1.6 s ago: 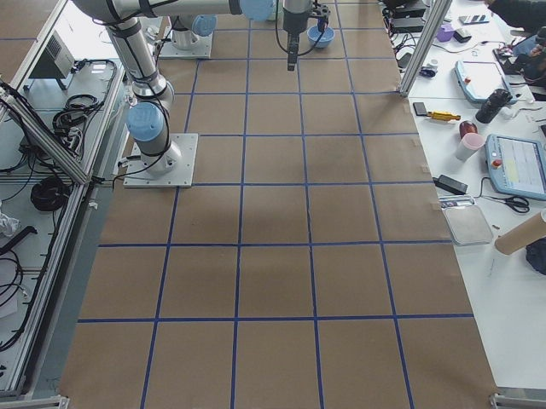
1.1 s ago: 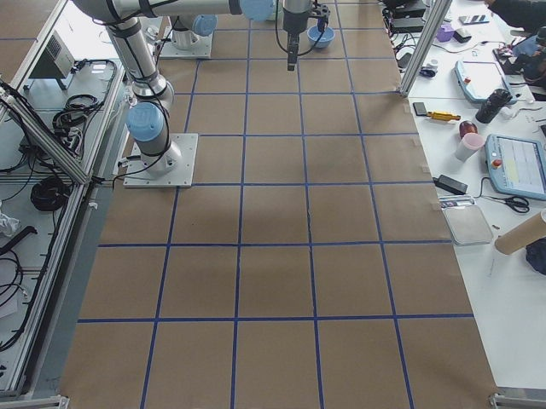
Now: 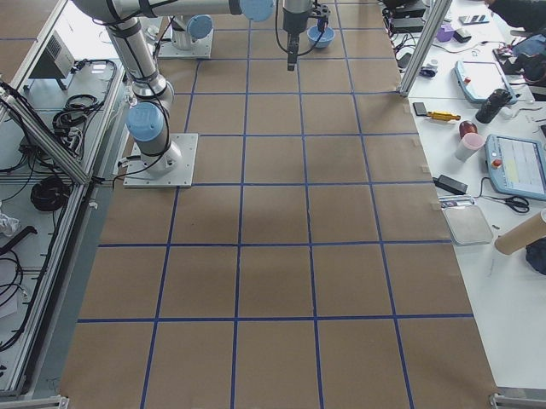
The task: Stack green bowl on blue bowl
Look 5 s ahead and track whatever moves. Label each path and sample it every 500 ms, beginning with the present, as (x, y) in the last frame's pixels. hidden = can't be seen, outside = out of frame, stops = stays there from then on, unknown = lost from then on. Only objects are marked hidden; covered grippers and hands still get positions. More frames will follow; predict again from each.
green bowl: hidden hidden hidden (322, 19) (322, 24) (321, 29) stops

